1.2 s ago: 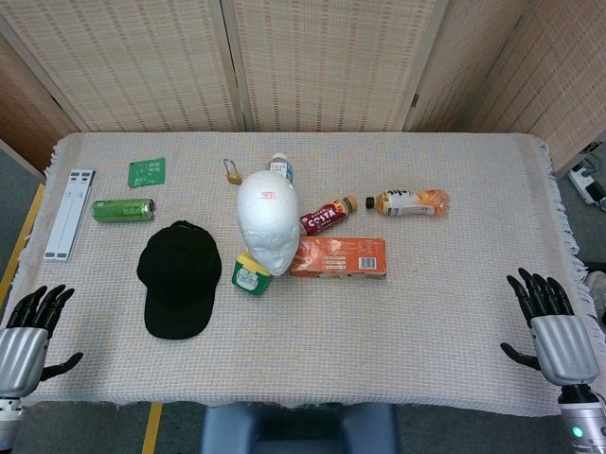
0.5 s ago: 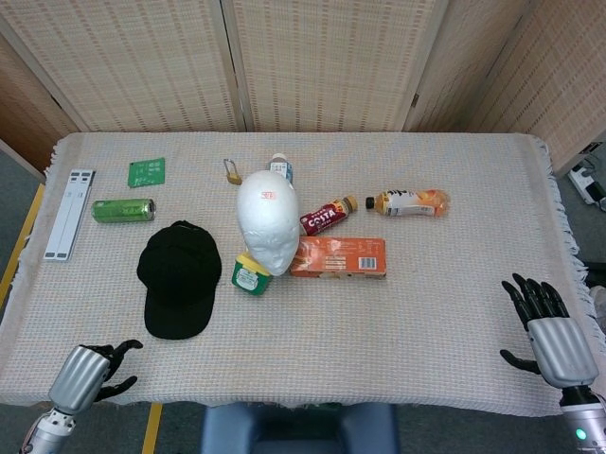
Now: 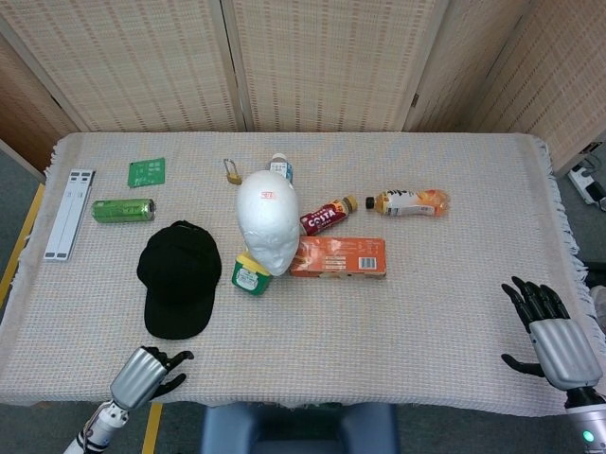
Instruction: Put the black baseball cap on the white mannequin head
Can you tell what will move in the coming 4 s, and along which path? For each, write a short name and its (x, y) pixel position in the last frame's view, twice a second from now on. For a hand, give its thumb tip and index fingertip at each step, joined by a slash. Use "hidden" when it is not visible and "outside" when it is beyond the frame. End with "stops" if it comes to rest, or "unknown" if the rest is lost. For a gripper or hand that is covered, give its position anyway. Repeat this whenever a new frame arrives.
black baseball cap: (179, 279) (179, 279) (179, 279) (177, 275) (168, 253) (162, 209) (197, 183) (253, 206) (267, 226)
left robot hand: (185, 376)/(193, 358) (191, 354)/(201, 334) (178, 340)/(186, 319) (167, 331)/(173, 310) (147, 305)/(148, 286) (133, 265)/(128, 247) (166, 243)/(164, 228) (222, 260)/(228, 249) (238, 276)/(243, 266)

